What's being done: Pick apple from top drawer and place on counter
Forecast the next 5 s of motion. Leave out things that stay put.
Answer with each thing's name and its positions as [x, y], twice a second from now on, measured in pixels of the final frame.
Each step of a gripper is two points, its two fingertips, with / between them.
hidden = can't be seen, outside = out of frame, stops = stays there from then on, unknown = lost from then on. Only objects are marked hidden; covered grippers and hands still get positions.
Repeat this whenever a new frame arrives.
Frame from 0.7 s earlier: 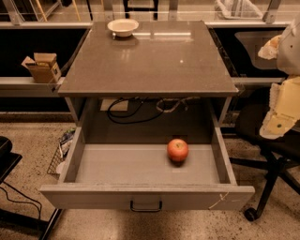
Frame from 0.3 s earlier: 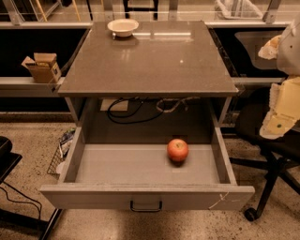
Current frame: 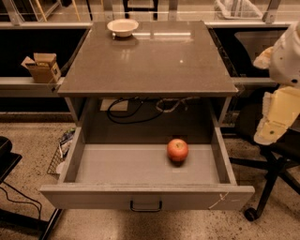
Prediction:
robot gripper: [262, 142]/[255, 64] [257, 143]/[251, 67] [251, 155]/[244, 82] [243, 171]/[235, 102] [235, 177]/[226, 111] [224, 178]/[216, 116] [208, 174]/[201, 118] [194, 173]/[190, 123] [185, 176]/[181, 131] [179, 174]/[176, 136] [176, 168]/[173, 134]

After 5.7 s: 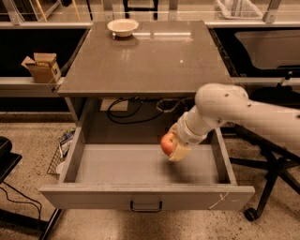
red apple: [172, 144] [166, 119] [160, 94] [157, 70] [162, 51] [173, 61] [178, 68] stops
robot gripper: [173, 159]/[170, 131] [168, 133]/[165, 108] [163, 107]/[160, 86] [160, 84]/[158, 64] [163, 66]/[162, 47] [172, 75]/[171, 56] [177, 82]/[176, 62] [176, 82]/[176, 62] [176, 82]/[176, 62] [177, 83]/[177, 56] [181, 84]/[182, 43]

